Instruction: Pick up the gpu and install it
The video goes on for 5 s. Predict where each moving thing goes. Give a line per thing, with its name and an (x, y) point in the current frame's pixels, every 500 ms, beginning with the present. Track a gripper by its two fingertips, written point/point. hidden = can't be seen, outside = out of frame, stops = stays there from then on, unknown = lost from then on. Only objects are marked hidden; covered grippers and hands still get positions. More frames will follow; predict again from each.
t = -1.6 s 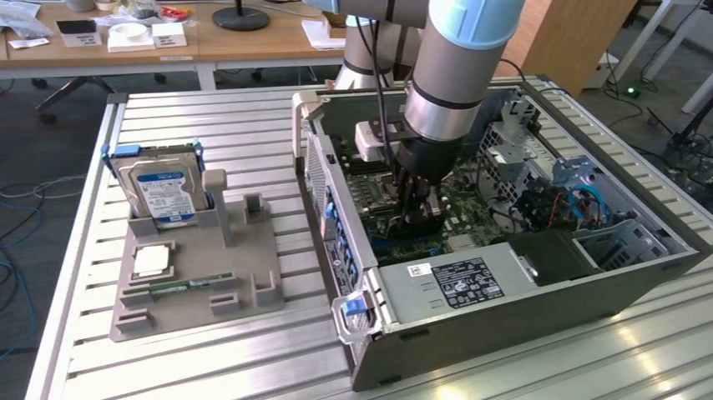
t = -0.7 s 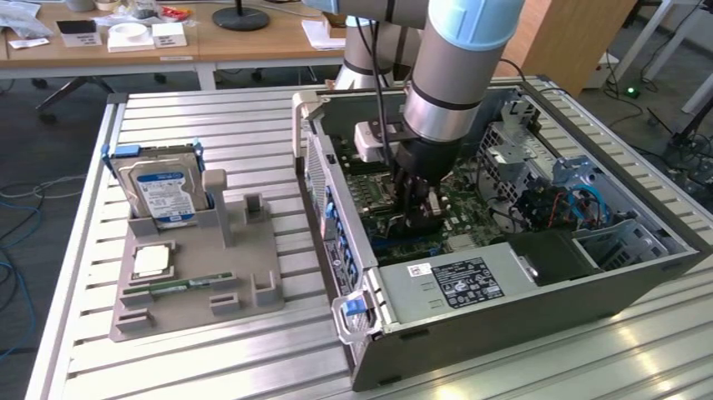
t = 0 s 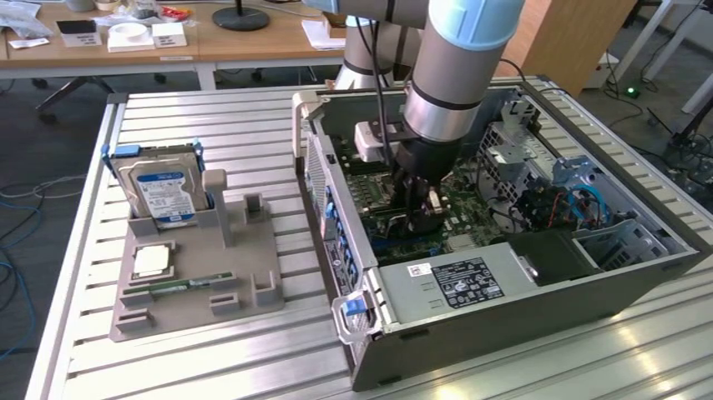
gripper: (397, 209)/(407, 234) (398, 206)/(408, 232) (400, 200)/(410, 225) (402, 192)/(413, 217) (404, 185)/(415, 210) (405, 178)/(417, 203) (407, 172)/(419, 198) (407, 172)/(419, 198) (407, 172)/(420, 198) (407, 173)/(419, 197) (409, 178)/(416, 193)

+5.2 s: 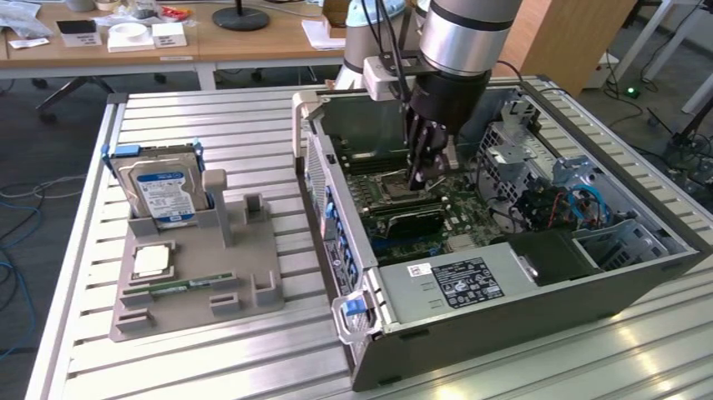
gripper: (411, 182)/(415, 190) (413, 186)/(413, 186) (413, 185)/(413, 186) (413, 186)/(413, 186) (411, 189)/(412, 189) (410, 192)/(410, 193) (409, 191)/(409, 192) (407, 191)/(408, 191) (407, 195)/(407, 195) stops

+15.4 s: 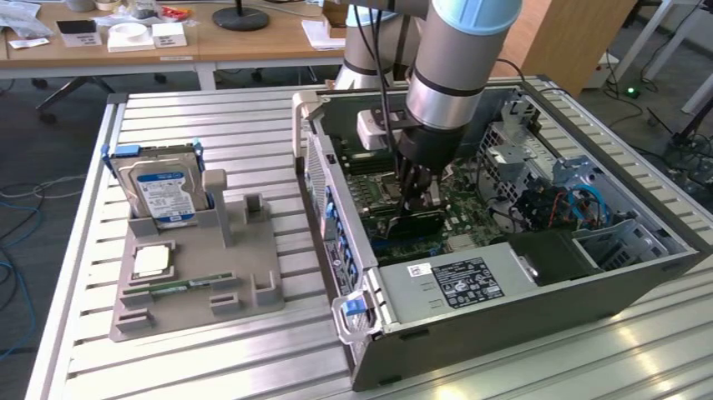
gripper: (403, 213)/(404, 214) (403, 214)/(403, 214) (403, 214)/(403, 214) (403, 214)/(403, 214) (403, 214)/(403, 214) (403, 213)/(403, 214) (404, 210)/(404, 210) (405, 204)/(405, 204) (407, 196)/(408, 197) (410, 188)/(410, 188) (412, 180)/(412, 181)

